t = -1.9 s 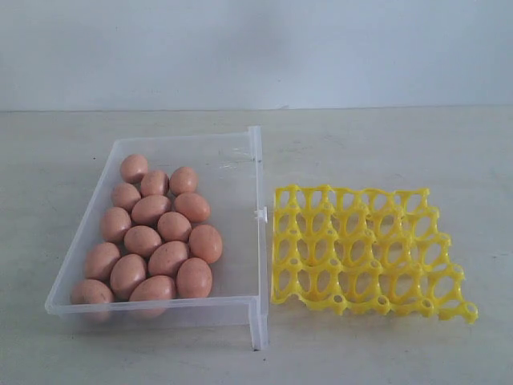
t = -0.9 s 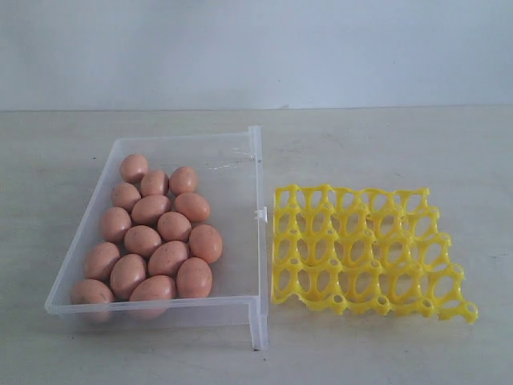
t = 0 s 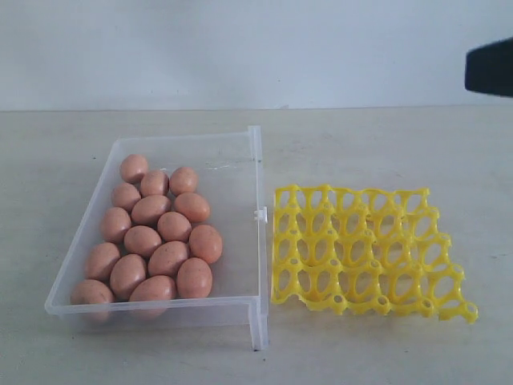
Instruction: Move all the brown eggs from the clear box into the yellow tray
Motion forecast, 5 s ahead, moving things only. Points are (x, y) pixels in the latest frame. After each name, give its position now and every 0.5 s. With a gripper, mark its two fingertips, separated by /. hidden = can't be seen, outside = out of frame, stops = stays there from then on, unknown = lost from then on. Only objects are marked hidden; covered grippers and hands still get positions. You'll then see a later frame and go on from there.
brown egg: (205, 243) (205, 243) (205, 243) (205, 243) (205, 243) (205, 243) (205, 243) (204, 245) (201, 248) (196, 250) (193, 252)
brown egg: (168, 259) (168, 259) (168, 259) (168, 259) (168, 259) (168, 259) (168, 259) (166, 261) (161, 264) (154, 265) (150, 265)
brown egg: (174, 228) (174, 228) (174, 228) (174, 228) (174, 228) (174, 228) (174, 228) (173, 228) (170, 229) (165, 232) (162, 234)
clear plastic box: (168, 234) (168, 234) (168, 234) (168, 234) (168, 234) (168, 234) (168, 234) (168, 234) (166, 235) (160, 238) (157, 239)
robot's right gripper: (467, 58)/(507, 55) (248, 152)/(281, 126) (184, 211)/(209, 173) (152, 196)/(187, 166) (156, 214)/(199, 197) (181, 232)/(221, 214) (180, 241)/(219, 223) (186, 262)/(222, 243) (185, 266)/(220, 246) (171, 261)/(211, 240) (171, 257)/(205, 239)

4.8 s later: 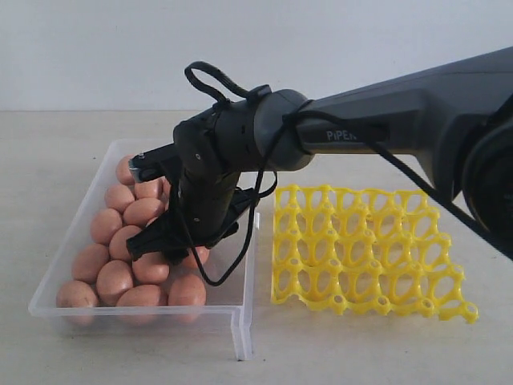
brown egg: (193, 252) hidden hidden hidden hidden hidden hidden hidden hidden (315, 190) (315, 190)
robot's right gripper: (173, 259)/(207, 242) (160, 202)/(197, 185) (287, 161)/(326, 153) (292, 183)/(327, 173) (289, 186)/(324, 176) (287, 189)/(321, 178) (292, 190)/(325, 179) (288, 193)/(322, 182) (291, 189)/(329, 178) (289, 139)/(330, 127) (75, 176)/(111, 159)

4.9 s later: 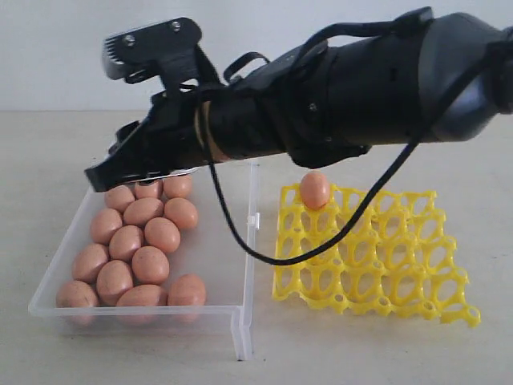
robot's right gripper: (110, 157)/(144, 140) (52, 225)/(92, 214) (99, 208)/(133, 199) (113, 143)/(142, 121) (94, 106)/(130, 88) (165, 136)/(200, 120) (171, 109)/(208, 96) (160, 118)/(196, 100) (179, 105)/(216, 89) (215, 148)/(248, 128) (194, 200)/(231, 160)

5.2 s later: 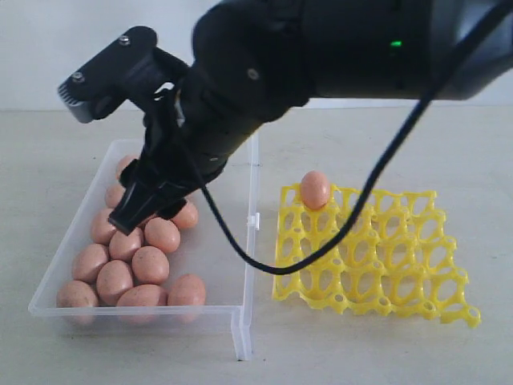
brown egg: (150, 265) (150, 265) (150, 265) (150, 265) (150, 265) (149, 266) (146, 266) (143, 266) (141, 267) (138, 269) (131, 269)
clear plastic box: (157, 239) (157, 239) (157, 239) (157, 239) (157, 239) (157, 239) (154, 240) (151, 241) (147, 242) (142, 244) (135, 246)
robot's right gripper: (145, 202)/(184, 159) (109, 245)/(151, 204) (99, 288)/(144, 250) (111, 271)/(155, 237) (119, 287)/(158, 252) (120, 273)/(159, 240) (131, 279)/(167, 245) (124, 279)/(162, 246) (119, 276)/(157, 245) (119, 286)/(157, 255) (109, 282)/(147, 251)

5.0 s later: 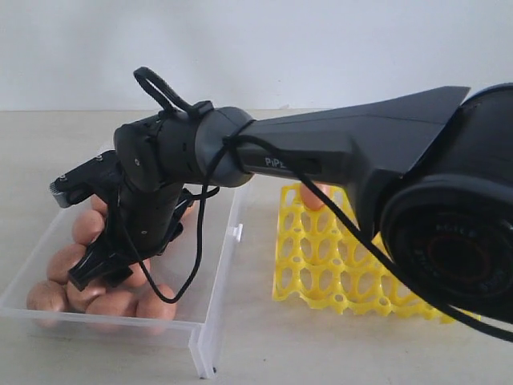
brown egg: (131, 269) (131, 269) (117, 235) (172, 182) (328, 153) hidden hidden hidden hidden hidden hidden
robot's right gripper: (109, 282)/(147, 251) (109, 283)/(142, 257) (105, 268)/(137, 240) (120, 181)/(158, 158) (320, 130)/(359, 121) (332, 150)/(369, 141) (341, 170)/(375, 159) (334, 174)/(366, 164) (330, 186)/(362, 174) (327, 183)/(358, 171) (327, 190)/(358, 177)

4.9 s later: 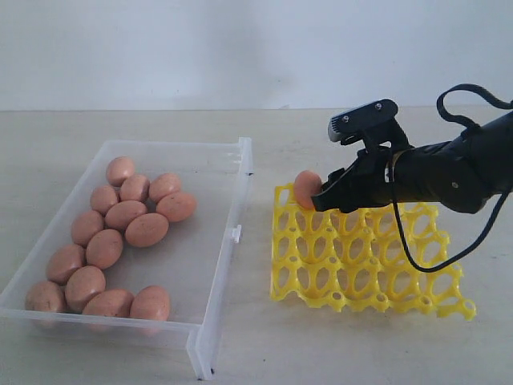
brown egg: (147, 229) (147, 229) (147, 229) (147, 229) (147, 229) (147, 229) (147, 229) (147, 229) (147, 229) (145, 227) (139, 218)
robot's right gripper: (327, 190)/(358, 177) (329, 195)/(362, 182) (320, 181)/(354, 168) (308, 135)/(345, 118) (129, 156)/(173, 129) (114, 197)/(160, 216) (102, 195)/(150, 228) (109, 201)/(158, 236) (123, 209)/(168, 246) (132, 221)/(164, 249) (111, 205)/(150, 199)

